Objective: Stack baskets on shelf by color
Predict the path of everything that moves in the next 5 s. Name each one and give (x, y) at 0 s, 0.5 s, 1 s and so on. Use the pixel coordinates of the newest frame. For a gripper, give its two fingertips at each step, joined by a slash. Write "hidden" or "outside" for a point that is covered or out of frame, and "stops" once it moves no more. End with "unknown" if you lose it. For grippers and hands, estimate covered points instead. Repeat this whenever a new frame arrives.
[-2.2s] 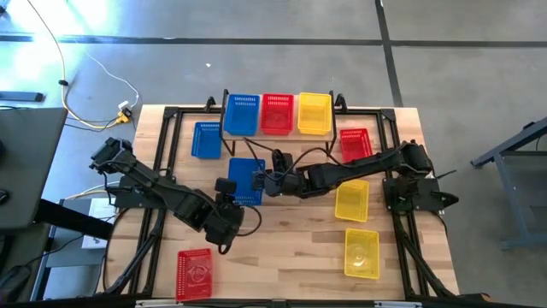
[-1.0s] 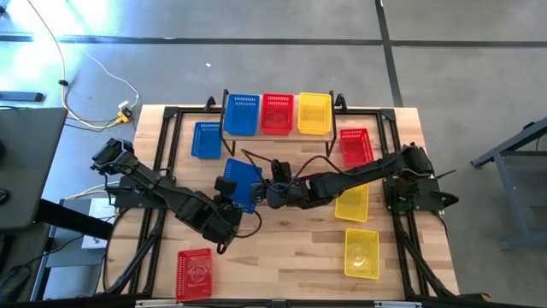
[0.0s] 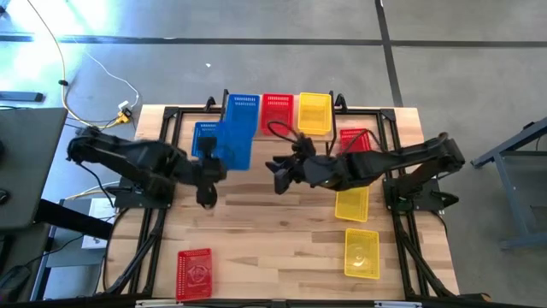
blue plastic basket: (233, 146) (240, 112) (241, 105) (243, 109) (242, 111) stops
robot's left gripper: (228, 168)/(228, 168) (234, 136)/(234, 136) (235, 126)/(235, 126) (236, 126)/(236, 126) (236, 124)/(236, 129) (236, 114)/(237, 125) (231, 105)/(233, 115) (226, 98)/(228, 108) (223, 94)/(225, 104) stops
robot's right gripper: (267, 162)/(272, 158) (280, 136)/(286, 131) (287, 116)/(293, 111) (286, 114)/(291, 110) (286, 116)/(292, 111) (298, 117)/(303, 112) (336, 129)/(344, 125) (363, 116)/(371, 115) (367, 115)/(376, 115) (365, 136)/(372, 135) (366, 147)/(374, 146)

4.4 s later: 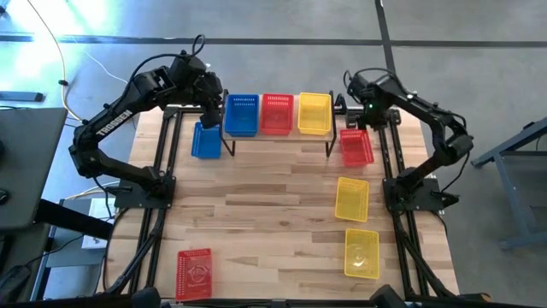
red plastic basket: (356, 147) (356, 147) (358, 141) (362, 119) (367, 75) (343, 53) (300, 68) (281, 95) (276, 104) stops
robot's right gripper: (365, 132)/(372, 131) (365, 145)/(372, 145) (366, 150)/(368, 150) (374, 122)/(374, 122) (385, 75)/(385, 75) (356, 59)/(356, 59) (301, 74)/(301, 74) (292, 104)/(292, 104) (289, 109)/(289, 109) stops

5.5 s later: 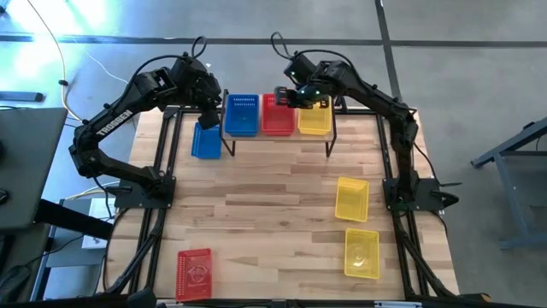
robot's left gripper: (216, 94)/(220, 103) (214, 110)/(216, 119) (205, 132)/(208, 141) (205, 172)/(206, 180) (200, 203)/(198, 212) (194, 231)/(189, 240) (204, 187)/(202, 197) (206, 165)/(205, 174) (206, 154)/(205, 163) (211, 154)/(210, 162) (210, 150)/(210, 158)
robot's right gripper: (288, 107)/(293, 107) (284, 114)/(289, 113) (295, 127)/(298, 124) (309, 122)/(312, 118) (310, 122)/(314, 119) (312, 122)/(316, 120) (315, 122)/(320, 119) (314, 127)/(318, 124) (311, 139)/(315, 136) stops

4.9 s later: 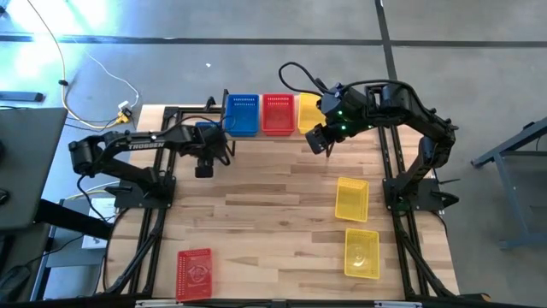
blue plastic basket: (207, 139) (207, 139) (206, 141) (204, 146) (203, 148) (202, 150) (202, 151) (202, 152) (202, 152) (202, 152) (197, 135)
robot's left gripper: (210, 150)/(210, 159) (211, 154)/(211, 158) (210, 159)/(210, 159) (207, 159)/(207, 159) (206, 162)/(206, 162) (207, 166)/(207, 167) (207, 164)/(208, 172) (206, 164)/(208, 171) (205, 163)/(206, 170) (204, 168)/(205, 172) (204, 172)/(204, 172)
robot's right gripper: (310, 139)/(315, 136) (310, 141)/(314, 138) (314, 140)/(318, 137) (321, 136)/(324, 133) (321, 127)/(325, 123) (319, 143)/(322, 138) (319, 138)/(322, 133) stops

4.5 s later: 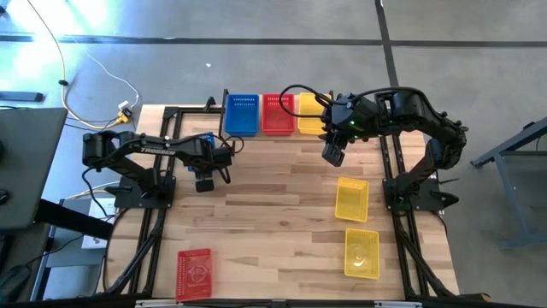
blue plastic basket: (202, 152) (197, 135) (193, 117) (189, 100) (220, 88) (237, 98) (241, 104) stops
robot's left gripper: (204, 168)/(205, 172) (204, 172)/(204, 172) (195, 157)/(195, 158) (196, 124)/(196, 124) (218, 109)/(218, 109) (235, 120)/(235, 120) (238, 124)/(238, 124) (239, 124)/(239, 126) (240, 118)/(241, 125) (241, 119)/(242, 125) (239, 116)/(239, 117)

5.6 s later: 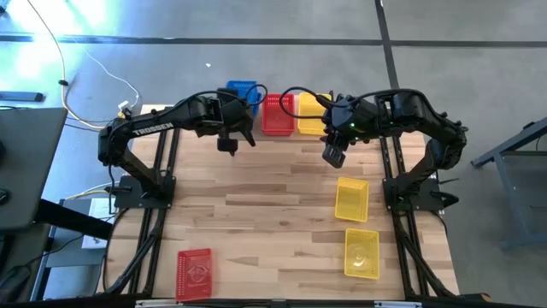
yellow plastic basket: (352, 199) (352, 199) (352, 199) (352, 199) (352, 199) (352, 199) (352, 199) (349, 198) (340, 195) (332, 192) (324, 132)
robot's left gripper: (236, 118)/(236, 118) (236, 119)/(236, 121) (238, 118)/(239, 124) (235, 126)/(235, 133) (232, 142)/(233, 149) stops
robot's right gripper: (321, 139)/(324, 133) (321, 139)/(324, 134) (321, 141)/(324, 135) (320, 156)/(322, 150) (341, 188)/(342, 183) (348, 209)/(350, 204) (344, 220)/(347, 213) (349, 221)/(352, 215) (349, 218)/(349, 217) (331, 209)/(331, 209) (322, 158)/(322, 158)

